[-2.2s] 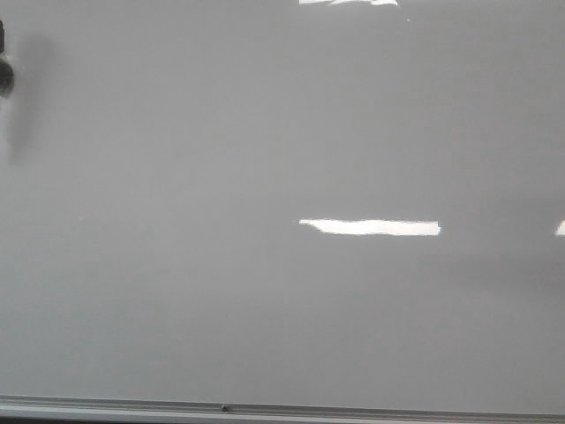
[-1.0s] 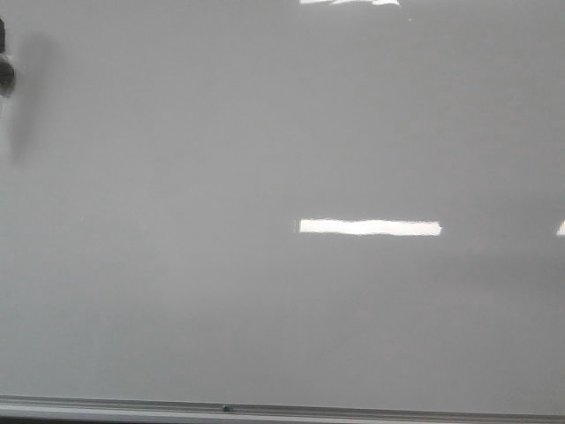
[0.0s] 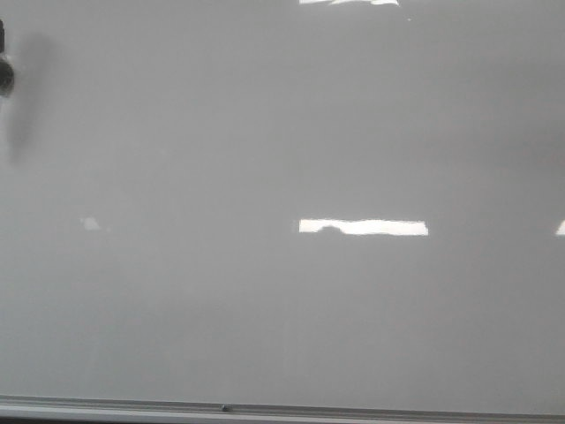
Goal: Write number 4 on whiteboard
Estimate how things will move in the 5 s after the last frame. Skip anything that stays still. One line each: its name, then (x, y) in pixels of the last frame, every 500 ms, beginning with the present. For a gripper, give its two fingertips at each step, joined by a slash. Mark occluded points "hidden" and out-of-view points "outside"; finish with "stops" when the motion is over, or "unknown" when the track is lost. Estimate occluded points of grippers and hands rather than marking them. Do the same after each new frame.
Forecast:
whiteboard marker with taped magnet: (2, 83) (2, 83) (2, 83) (2, 83) (2, 83) (2, 83) (2, 83) (2, 80) (2, 55) (68, 50) (165, 64)
left gripper: outside outside outside outside outside (19, 117)/(0, 115) (9, 111)/(0, 109) (3, 108)/(0, 106) outside outside (129, 108)/(115, 90)

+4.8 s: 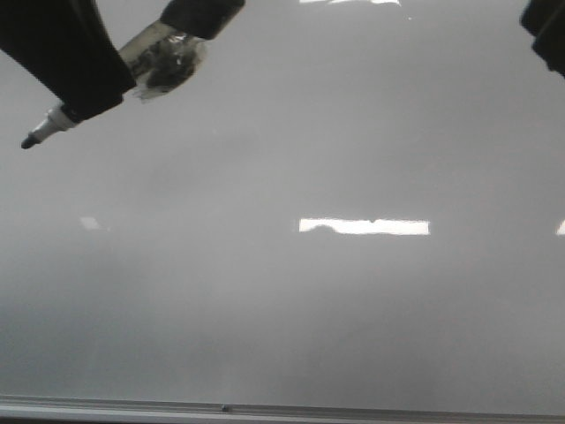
whiteboard marker with taped magnet: (143, 62) (190, 67) (195, 66) (199, 65) (202, 64) hidden hidden (440, 64) (490, 58) (478, 8) (461, 94)
left gripper: (108, 104)/(95, 87) (154, 113)/(139, 94) (159, 105)/(142, 87) (163, 97)/(144, 80) (166, 90)/(146, 75) outside outside outside outside outside outside
right gripper: (543, 58)/(525, 22) (372, 53)/(326, 22) (335, 50)/(296, 21) (299, 47)/(266, 20) (269, 44)/(243, 19) outside outside (458, 78)/(459, 58) (511, 74)/(512, 54) (503, 26)/(503, 5) (484, 110)/(484, 89)

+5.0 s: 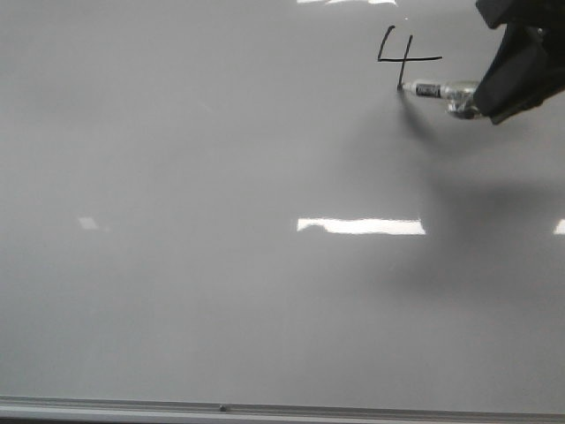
whiteboard marker with taped magnet: (461, 94) (471, 82) (501, 37) (487, 18) (487, 19) (352, 33) (125, 56) hidden (2, 55) (2, 92) (5, 130)
left gripper: outside outside outside (393, 84)/(415, 22) (399, 82)/(412, 25) (283, 82)/(290, 34) (84, 83)/(87, 46) outside outside (15, 115)/(0, 115) (18, 123)/(0, 123)
right gripper: (484, 110)/(484, 89) (497, 99)/(497, 78) outside outside outside outside outside outside outside outside outside

